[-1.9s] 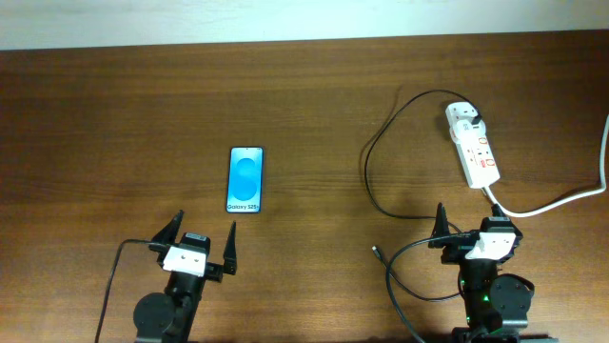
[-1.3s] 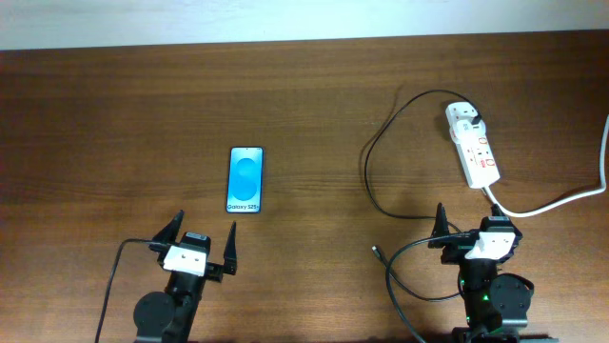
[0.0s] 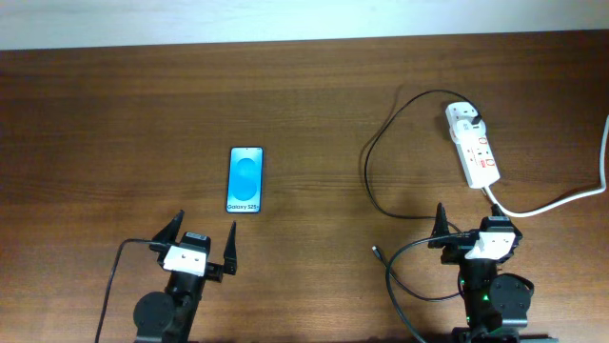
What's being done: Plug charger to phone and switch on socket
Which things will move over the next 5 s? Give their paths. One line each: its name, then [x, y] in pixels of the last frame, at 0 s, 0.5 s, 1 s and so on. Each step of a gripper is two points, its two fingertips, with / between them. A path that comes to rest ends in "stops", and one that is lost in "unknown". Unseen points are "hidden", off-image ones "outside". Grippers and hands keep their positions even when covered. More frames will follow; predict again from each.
blue-screen Galaxy phone: [245, 179] [245, 179] [245, 179] [245, 179] [245, 179] [245, 179] [245, 179] [245, 179] [245, 179] [243, 170] [234, 152]
robot's left gripper: [184, 211]/[234, 222] [184, 211]/[234, 223] [184, 212]/[233, 222] [177, 205]/[230, 218] [178, 148]/[231, 153] [202, 161]/[247, 158] [217, 183]/[260, 181] [225, 179]/[266, 180] [227, 181]/[265, 182] [228, 187]/[260, 188] [218, 155]/[255, 155]

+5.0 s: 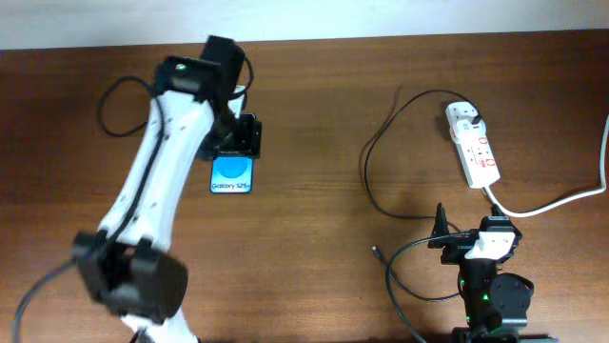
blue-screen Galaxy phone: [234, 152] [230, 155] [231, 154] [237, 150] [253, 146] [256, 150] [254, 145] [265, 143] [268, 142] [270, 141] [285, 133]
robot's left gripper: [218, 155]/[255, 155] [209, 161]/[251, 154] [213, 159]/[254, 152] [216, 155]/[257, 146] [240, 158]/[274, 134] [245, 164]/[275, 135] [244, 158]/[272, 126] [251, 150]/[279, 119] [255, 149]/[283, 117] [257, 150]/[285, 118] [255, 153]/[292, 112]
robot's right gripper: [440, 205]/[492, 206] [440, 205]/[491, 206] [440, 205]/[492, 206] [440, 205]/[491, 206] [374, 264]/[387, 242] [386, 254]/[385, 241] [322, 195]/[336, 180] [268, 150]/[277, 146] [272, 144]/[279, 142] [276, 141]/[278, 141] [278, 139]/[279, 139]

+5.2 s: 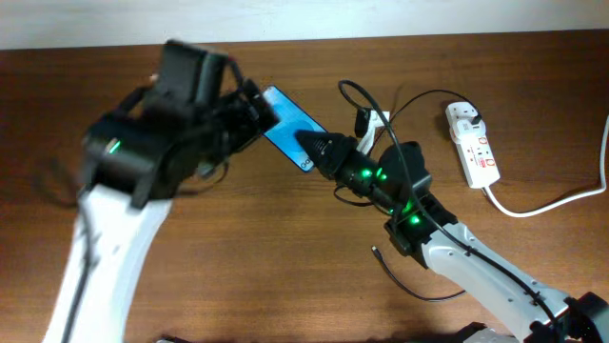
blue-screen Galaxy phone: [293, 129] [264, 167] [269, 156] [272, 145] [272, 143] [270, 143] [243, 136] [248, 151] [249, 154] [245, 154] [241, 153]
black charger cable: [411, 195] [411, 195] [411, 195] [411, 195] [411, 195] [411, 195] [411, 195] [411, 195] [411, 195] [396, 196] [374, 198]
robot's left gripper: [228, 146]/[272, 110] [159, 225]/[195, 174] [252, 185]/[276, 141] [260, 156]/[270, 130] [265, 143]/[268, 136] [266, 139]/[266, 139] [232, 122]/[232, 121] [247, 144]/[248, 144] [248, 145]/[249, 144] [248, 146]/[249, 146] [238, 145]/[238, 145]
robot's right gripper: [298, 136]/[298, 136] [281, 169]/[281, 170] [282, 157]/[282, 158] [283, 153]/[283, 154] [285, 147]/[285, 148] [283, 145]/[280, 164] [281, 174]/[295, 197] [332, 250]/[370, 246] [362, 266]/[388, 266] [369, 265]/[369, 265] [313, 257]/[314, 257]

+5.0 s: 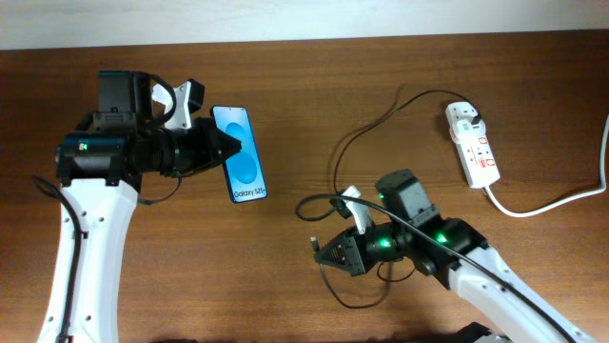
blue-screen Galaxy phone: [239, 154] [262, 141] [268, 146] [272, 149] [272, 151] [272, 157] [285, 153] stops
black charger cable: [375, 199] [357, 188] [355, 192] [354, 192] [355, 191] [358, 192] [362, 192] [360, 187] stops
robot's left gripper: [237, 146]/[238, 146] [261, 130]/[261, 130] [263, 135]/[263, 135] [268, 138]/[269, 138] [268, 140]/[269, 140] [266, 153]/[266, 153] [288, 140]/[288, 140] stops
robot's right gripper: [318, 258]/[318, 258] [295, 241]/[295, 241] [291, 226]/[291, 226] [288, 225]/[288, 226] [287, 224]/[287, 224] [293, 242]/[293, 242] [301, 244]/[301, 244] [302, 224]/[302, 224] [300, 217]/[300, 217] [293, 221]/[293, 221] [292, 221]/[292, 221]

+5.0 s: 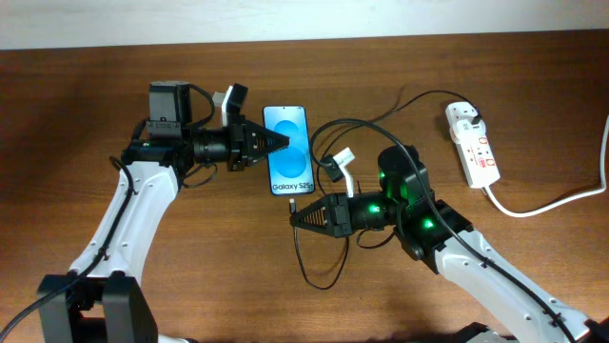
robot's right gripper: [292, 221]/[292, 221] [292, 220]/[292, 220] [306, 235]/[306, 235] [303, 225]/[303, 225] [308, 217]/[308, 217] stops

